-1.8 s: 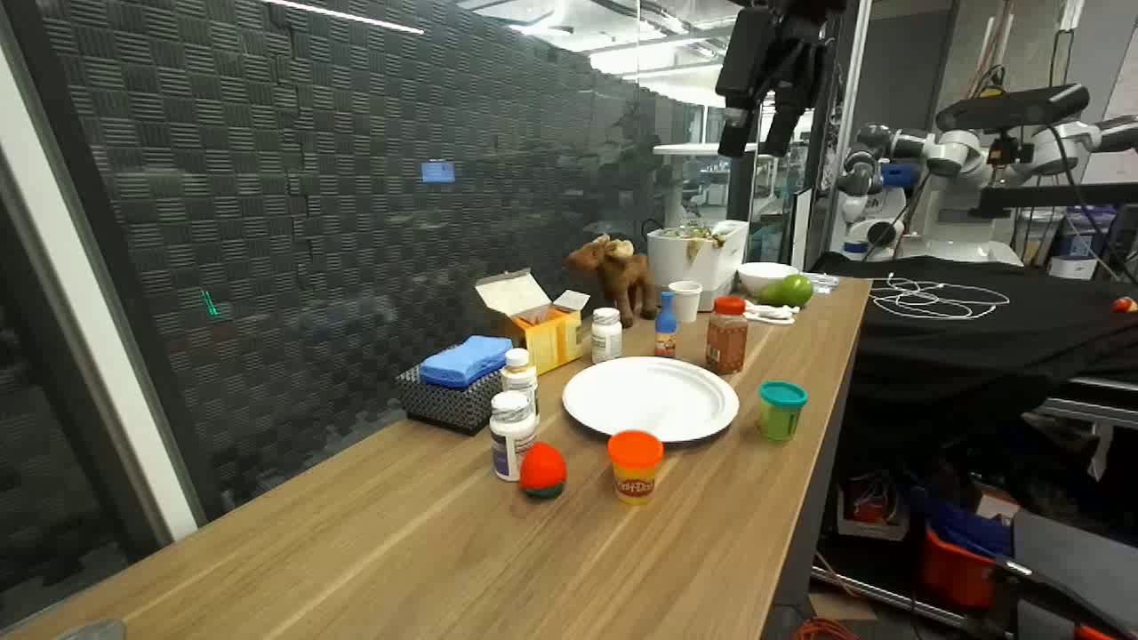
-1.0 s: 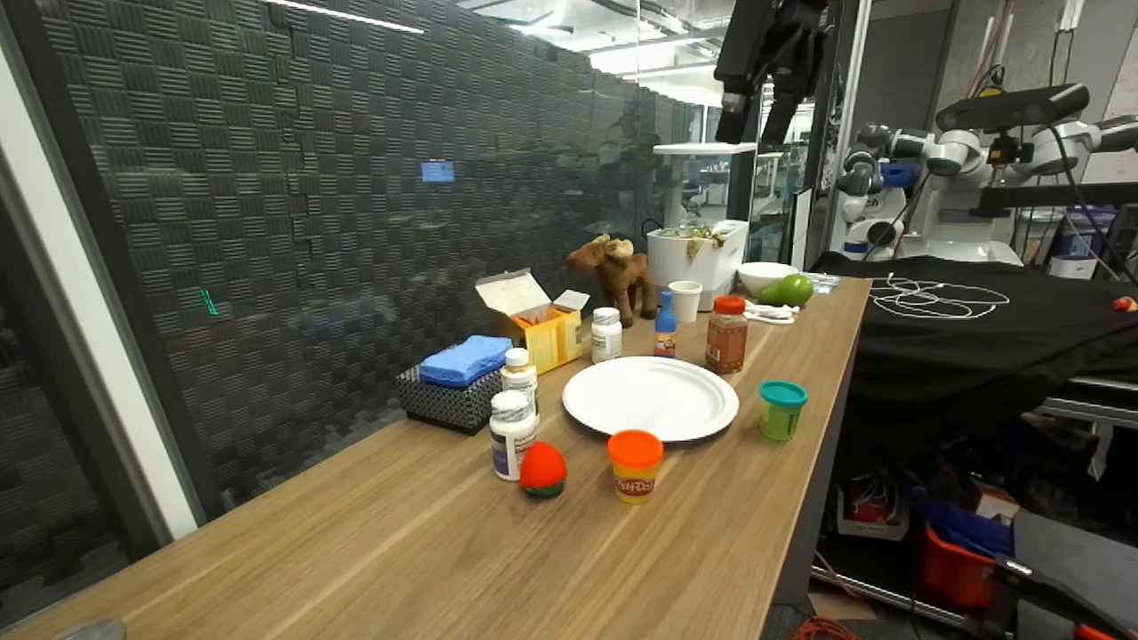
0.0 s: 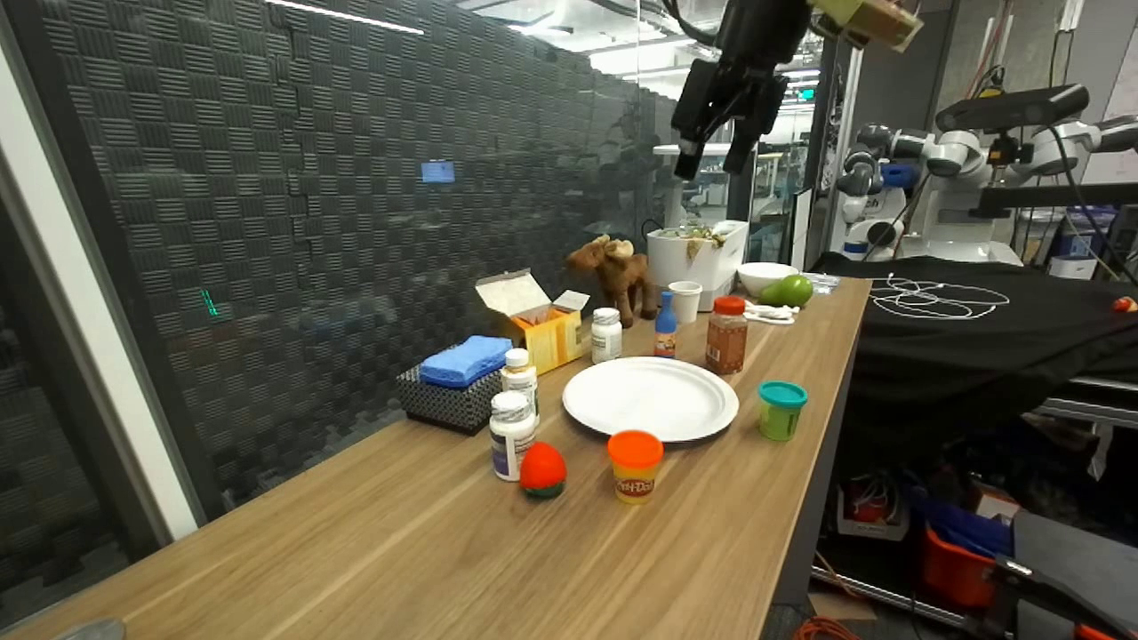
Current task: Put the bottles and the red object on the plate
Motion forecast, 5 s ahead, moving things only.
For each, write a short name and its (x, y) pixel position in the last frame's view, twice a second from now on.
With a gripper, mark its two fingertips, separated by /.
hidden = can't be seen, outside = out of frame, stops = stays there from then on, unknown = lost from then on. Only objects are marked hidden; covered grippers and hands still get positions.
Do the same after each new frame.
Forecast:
white pill bottle: (606, 336) (606, 336) (606, 336) (606, 336) (606, 336) (605, 325) (602, 302) (600, 278) (599, 300) (599, 334) (599, 367)
gripper: (731, 171)/(688, 177) (688, 235)/(650, 249) (652, 266)/(621, 281) (640, 299)/(611, 316) (631, 307)/(604, 324) (622, 318)/(609, 327) (617, 316)/(605, 325) (613, 259)/(601, 267) (630, 280)/(616, 287) (635, 333)/(622, 341) (616, 349)/(602, 357)

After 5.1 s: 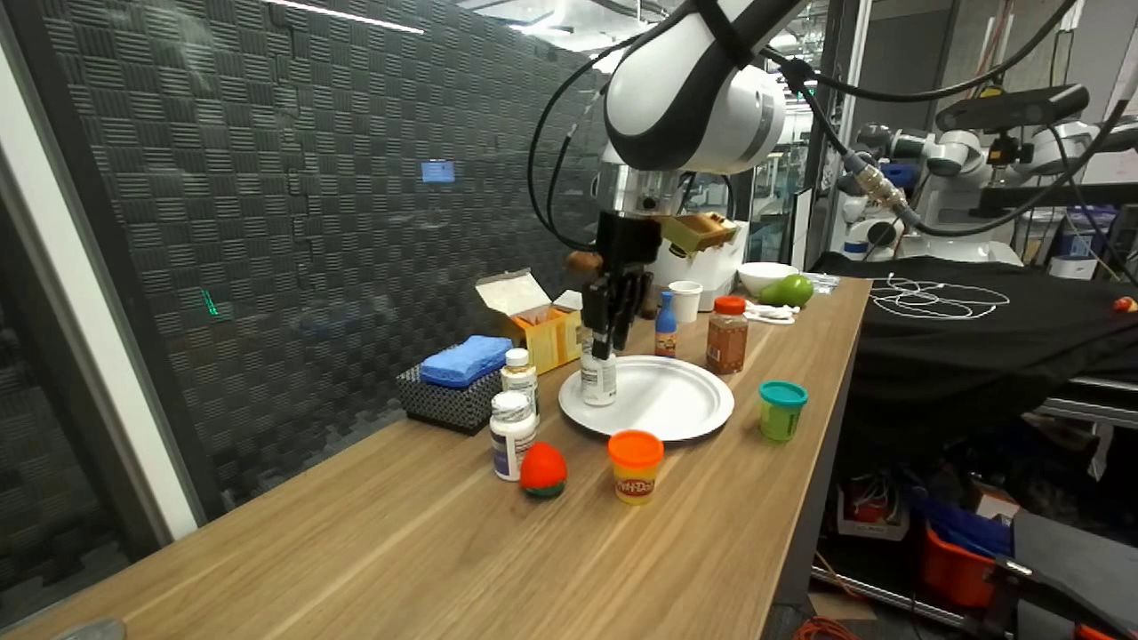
small blue bottle: (665, 329) (665, 329) (665, 329) (665, 329) (665, 329) (668, 329) (668, 317) (648, 312) (637, 345) (623, 352) (615, 356)
gripper: (616, 349)/(602, 357) (646, 305)/(617, 323) (696, 258)/(662, 275) (699, 278)/(664, 296) (688, 293)/(653, 311) (678, 303)/(662, 311) (678, 289)/(670, 293) (653, 279)/(645, 282) (642, 313)/(633, 317) (625, 325)/(616, 329) (625, 326)/(612, 332)

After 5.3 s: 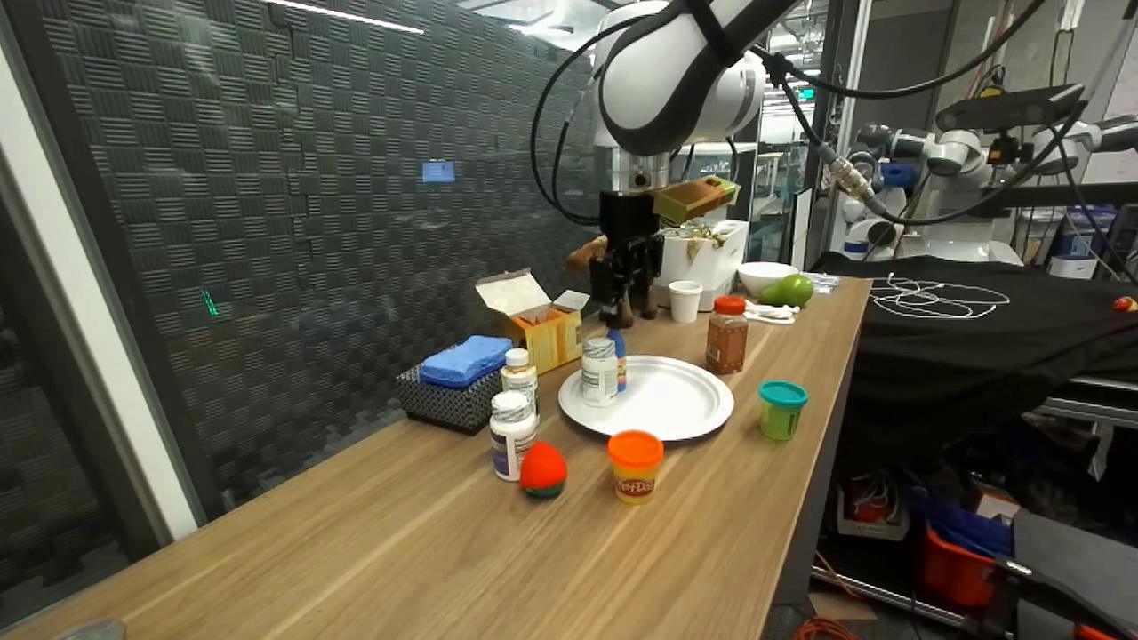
spice jar with red lid: (725, 336) (725, 336) (725, 336) (725, 336) (725, 336) (727, 336) (725, 336) (717, 314) (689, 291) (666, 305) (663, 331)
gripper: (640, 310)/(616, 327) (674, 248)/(634, 267) (729, 249)/(683, 271) (764, 267)/(717, 290) (771, 294)/(718, 307) (764, 304)/(713, 311) (746, 306)/(719, 309) (740, 290)/(713, 293) (706, 252)/(680, 256) (682, 270)/(658, 275) (679, 303)/(656, 308)

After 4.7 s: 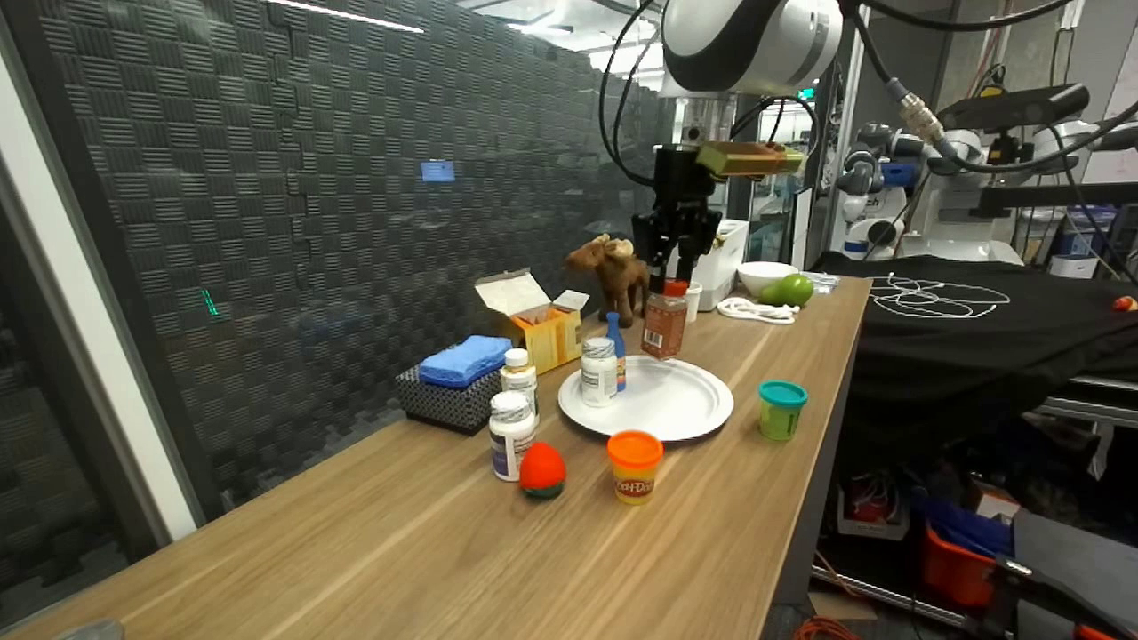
spice jar with red lid: (665, 320) (661, 340) (660, 341) (658, 345) stops
gripper: (682, 287)/(659, 292) (678, 307)/(655, 312) (676, 308)/(654, 313) (672, 314)/(649, 320) (678, 280)/(637, 288) (650, 224)/(605, 227) (581, 232)/(534, 243) (572, 299)/(528, 318) (555, 330)/(511, 350) (543, 348)/(509, 364) (524, 346)/(509, 352)

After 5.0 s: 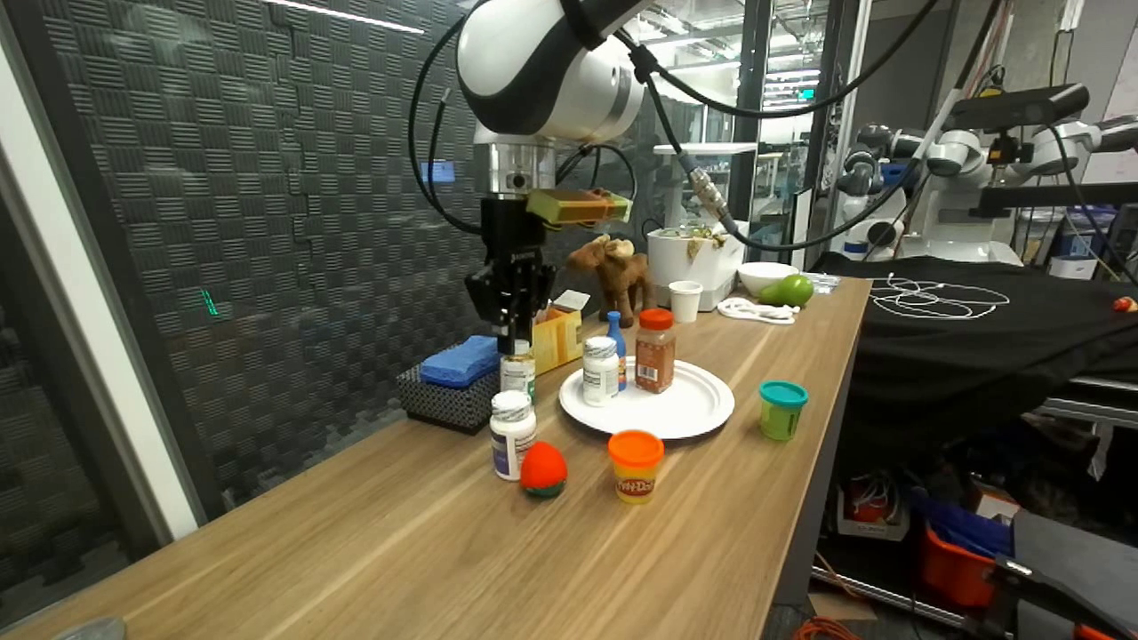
pill bottle with green label: (517, 379) (522, 328) (569, 246) (621, 218) (642, 251) (656, 303) (658, 340) (649, 364) (637, 366) stops
gripper: (524, 346)/(509, 352) (525, 296)/(510, 301) (578, 181)/(562, 185) (636, 141)/(620, 145) (650, 213)/(636, 218) (666, 266)/(652, 273) (666, 302)/(652, 310) (655, 332)/(641, 339) (646, 334)/(630, 342) (649, 297)/(605, 313) (611, 271)/(560, 289)

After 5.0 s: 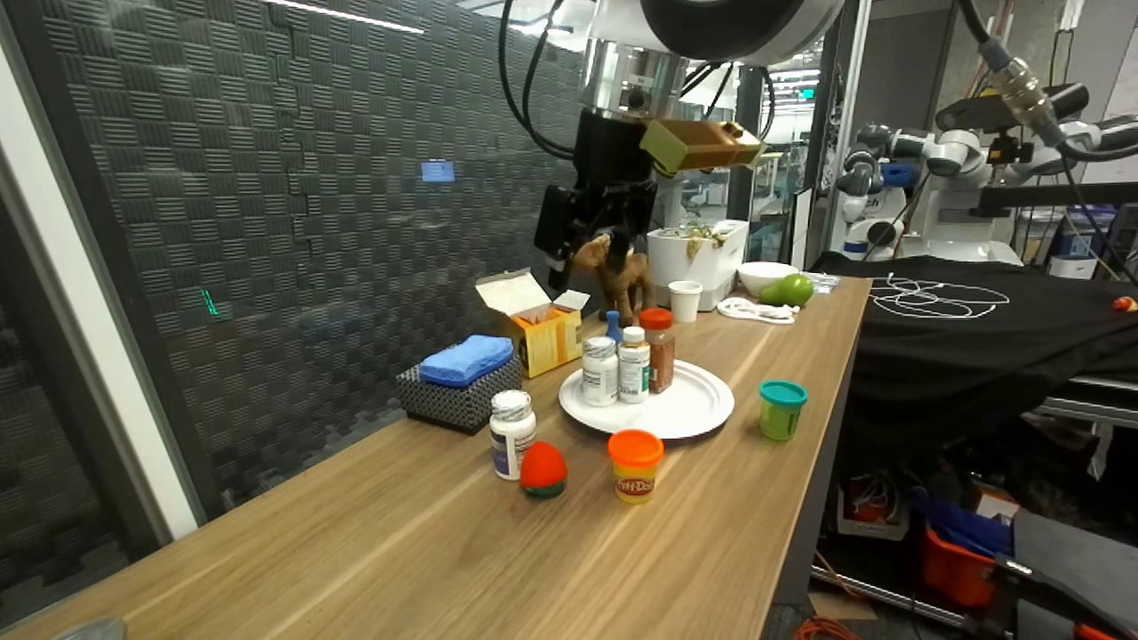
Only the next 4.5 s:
white bottle with purple label: (514, 437) (514, 437) (514, 437) (514, 437) (514, 437) (517, 430) (537, 383) (570, 326) (593, 340) (617, 354)
gripper: (611, 271)/(560, 289) (575, 331)/(526, 358) (562, 368)/(519, 402) (552, 392)/(513, 431) (541, 399)/(502, 439) (518, 408)/(495, 429) (537, 358)/(517, 378) (585, 287)/(565, 301) (630, 311)/(610, 325) (631, 326)/(611, 338)

